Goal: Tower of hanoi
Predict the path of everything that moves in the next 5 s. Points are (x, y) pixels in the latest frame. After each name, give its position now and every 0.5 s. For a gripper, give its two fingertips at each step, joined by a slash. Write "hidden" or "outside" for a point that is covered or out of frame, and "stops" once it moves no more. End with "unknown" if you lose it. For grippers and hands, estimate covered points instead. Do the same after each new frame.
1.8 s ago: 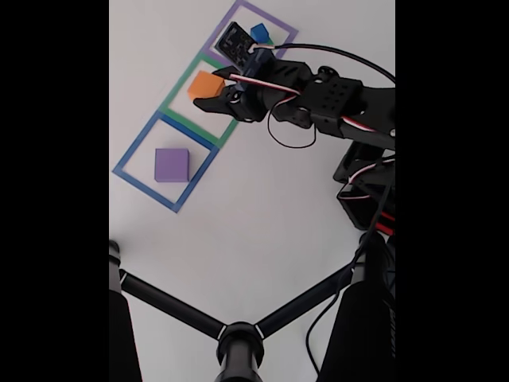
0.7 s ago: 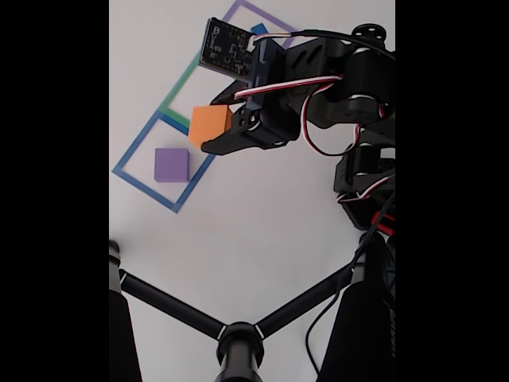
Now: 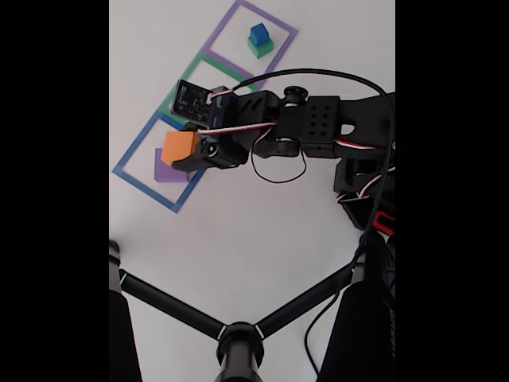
orange cube: (181, 150) (173, 154) (165, 158) (163, 160) (163, 157) (165, 158) (168, 159) stops
black robot gripper: (173, 166)/(180, 132) (165, 170)/(171, 137) (157, 175)/(163, 142) (156, 177)/(161, 144) (156, 173)/(161, 142) (157, 176)/(163, 141) (158, 179)/(164, 142) (165, 163)/(172, 130) (184, 117)/(189, 98) (229, 69)/(235, 58) (283, 23)/(290, 17)

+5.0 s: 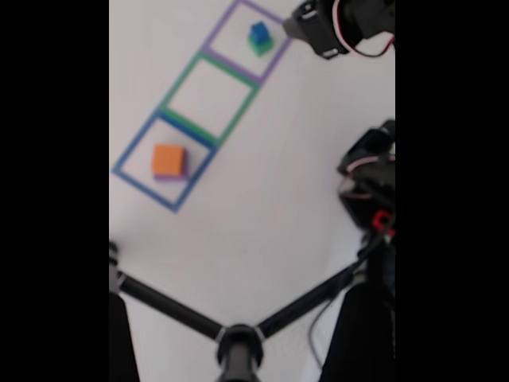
small blue cube: (259, 34) (259, 34) (259, 34) (259, 34) (259, 34) (259, 34) (259, 34) (259, 34) (258, 35) (253, 35) (245, 32)
black robot gripper: (283, 23)/(290, 17) (271, 29)/(286, 18) (254, 36)/(280, 21) (241, 39)/(283, 15) (238, 42)/(280, 17) (241, 42)/(276, 22) (245, 41)/(271, 26) (249, 41)/(267, 30) (251, 42)/(267, 32) (246, 42)/(262, 32) (239, 40)/(255, 27)

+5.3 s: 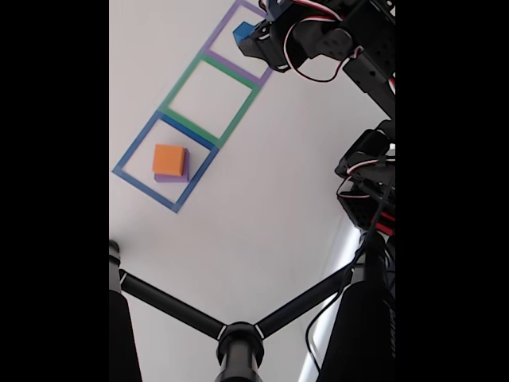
small blue cube: (245, 34) (258, 53) (244, 70) (219, 80) (214, 88) (220, 91) (219, 94) (215, 96) stops
black robot gripper: (239, 45)/(255, 28) (253, 65)/(268, 41) (240, 82)/(253, 58) (215, 90)/(227, 70) (210, 96)/(222, 81) (216, 100)/(228, 85) (214, 103)/(226, 88) (210, 105)/(222, 89) (207, 110)/(221, 88) (216, 98)/(230, 78) (260, 64)/(268, 55)

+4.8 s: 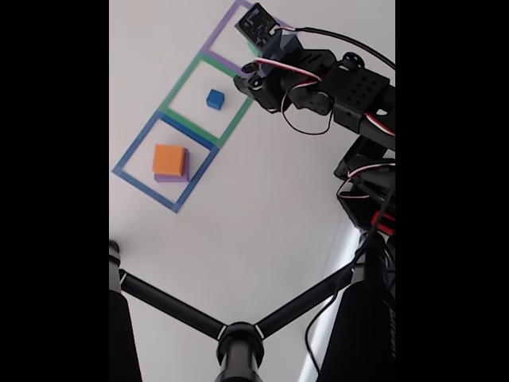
black robot gripper: (235, 78)/(243, 68) (298, 42)/(307, 35) (316, 30)/(330, 21) (286, 39)/(313, 24) (261, 51)/(301, 30) (249, 60)/(290, 36) (242, 59)/(282, 36) (241, 55)/(277, 34) (245, 50)/(275, 32) (250, 45)/(274, 31) (249, 41)/(269, 28)

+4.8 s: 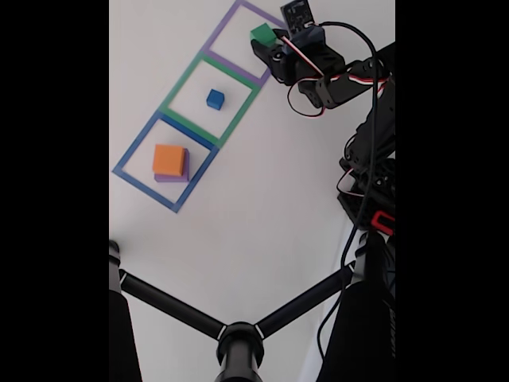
green cube: (263, 37) (255, 32) (244, 34) (225, 74) (200, 116) (168, 135) (156, 148) (156, 154) (158, 155) (163, 154) (165, 153)
black robot gripper: (252, 41)/(273, 30) (244, 40)/(263, 24) (234, 46)/(251, 24) (217, 88)/(233, 55) (195, 132)/(204, 96) (164, 150)/(171, 119) (152, 162)/(158, 133) (151, 167)/(157, 139) (154, 167)/(159, 139) (158, 166)/(164, 139) (160, 166)/(166, 139)

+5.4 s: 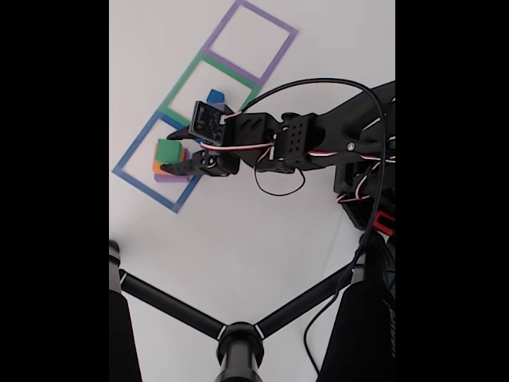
black robot gripper: (161, 167)/(167, 138) (159, 175)/(166, 137) (150, 155)/(161, 117) (214, 90)/(220, 73) (236, 69)/(245, 56) (245, 60)/(258, 47) (229, 74)/(249, 51) (203, 99)/(228, 65) (201, 109)/(225, 75) (201, 116)/(224, 82) (202, 118)/(222, 87)

